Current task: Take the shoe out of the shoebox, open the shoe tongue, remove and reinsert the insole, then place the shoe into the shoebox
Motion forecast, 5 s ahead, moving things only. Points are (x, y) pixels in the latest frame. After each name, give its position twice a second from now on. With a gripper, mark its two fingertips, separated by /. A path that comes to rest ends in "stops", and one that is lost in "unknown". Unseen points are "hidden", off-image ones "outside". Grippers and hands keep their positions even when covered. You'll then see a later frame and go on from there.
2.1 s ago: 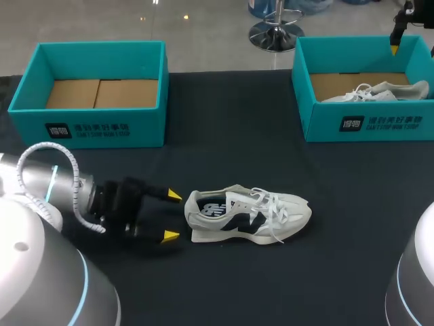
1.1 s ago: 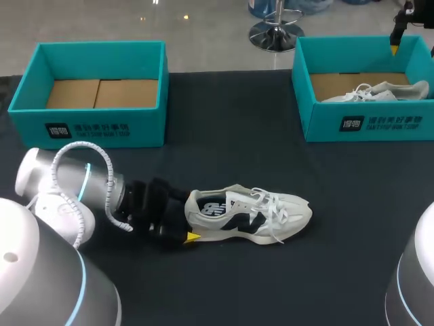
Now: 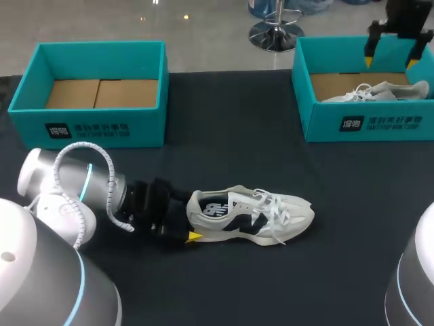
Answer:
robot's right gripper: (368, 67)/(402, 69) (331, 112)/(364, 116) (320, 126)/(353, 130) (317, 127)/(351, 129) (280, 148)/(317, 146) (249, 164)/(287, 165) (245, 160)/(283, 161) (216, 190)/(256, 190) (211, 206)/(249, 205) (222, 206)/(258, 203) (232, 206)/(263, 203)

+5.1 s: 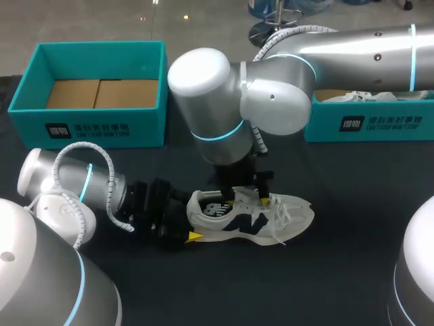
robot's right gripper: (236, 205)/(261, 203) (270, 196)/(271, 196) (257, 196)/(272, 196) (284, 197)/(285, 197) (278, 190)/(288, 191) (224, 180)/(262, 168) (209, 189)/(236, 163) (218, 199)/(228, 165) (225, 204)/(226, 184) (224, 202)/(224, 202) (229, 204)/(229, 204)

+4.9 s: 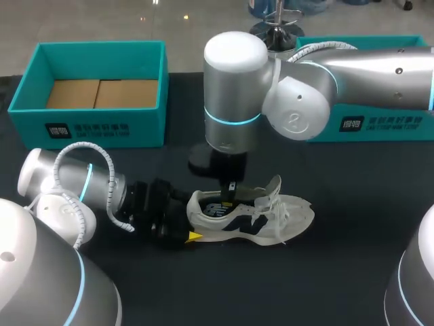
black insole with white logo: (250, 215) (250, 215) (249, 214) (248, 214) (246, 215) (246, 214) (247, 210) (247, 206) (243, 200) (221, 190) (214, 185)
robot's right gripper: (227, 205)/(227, 205) (231, 200)/(232, 197) (229, 210)/(233, 194) (222, 220)/(227, 200) (226, 210)/(226, 208) (225, 204)/(225, 202) (226, 196)/(227, 196) (233, 186)/(233, 186) (229, 178)/(229, 178) (203, 169)/(203, 169) (196, 161)/(196, 161)

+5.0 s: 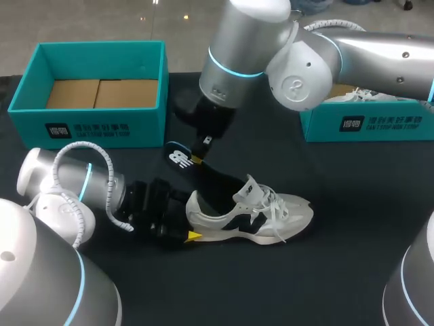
black insole with white logo: (214, 185) (215, 188) (213, 181) (209, 146) (207, 92) (207, 88) (212, 73) (211, 61) (214, 67) (227, 72) (233, 73)
robot's right gripper: (196, 161)/(196, 161) (197, 168)/(197, 167) (196, 165)/(197, 164) (191, 116)/(192, 116) (194, 66)/(194, 66) (195, 68)/(195, 68) (207, 37)/(207, 37) (218, 17)/(218, 17) (224, 24)/(225, 24) (240, 29)/(240, 29) (244, 29)/(244, 29)

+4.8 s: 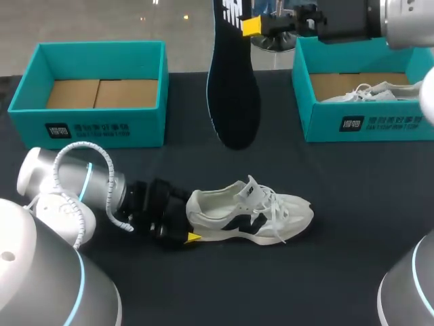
white sneaker with black logo: (249, 215) (249, 215) (249, 215) (249, 215) (249, 215) (249, 215) (249, 215) (249, 215) (245, 215) (235, 217) (227, 223)
black insole with white logo: (233, 73) (234, 73) (234, 73) (234, 73) (244, 65) (248, 62) (249, 61) (249, 61) (249, 58) (250, 50) (255, 38)
robot's left gripper: (202, 207)/(199, 237) (194, 201)/(192, 234) (183, 194)/(175, 227) (176, 185)/(165, 218) (176, 184)/(166, 217) (187, 178)/(176, 211) (214, 171)/(205, 203) (227, 184)/(221, 207) (227, 197)/(226, 200) (228, 188)/(227, 190) (225, 192)/(223, 192)
robot's right gripper: (244, 29)/(244, 29) (244, 29)/(244, 30) (244, 29)/(244, 30) (244, 29)/(244, 30) (254, 15)/(254, 15) (258, 13)/(259, 14) (259, 14)/(259, 14) (259, 14)/(259, 14) (258, 14)/(259, 14) (259, 8)/(259, 8) outside

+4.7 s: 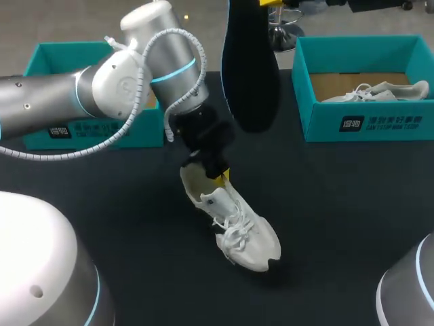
white sneaker with black logo: (231, 218) (224, 227) (217, 236) (222, 232) (229, 236) stops
black insole with white logo: (250, 47) (257, 33) (264, 19) (264, 19) (264, 19) (264, 19) (265, 18) (265, 18) (265, 18) (267, 23) (277, 46)
robot's left gripper: (224, 185)/(223, 186) (228, 197)/(226, 197) (233, 208)/(231, 208) (237, 206)/(235, 206) (251, 202)/(236, 204) (251, 149)/(216, 164) (226, 132)/(196, 157) (222, 115)/(206, 147) (213, 96)/(211, 128) (233, 72)/(232, 104) (238, 70)/(237, 102)

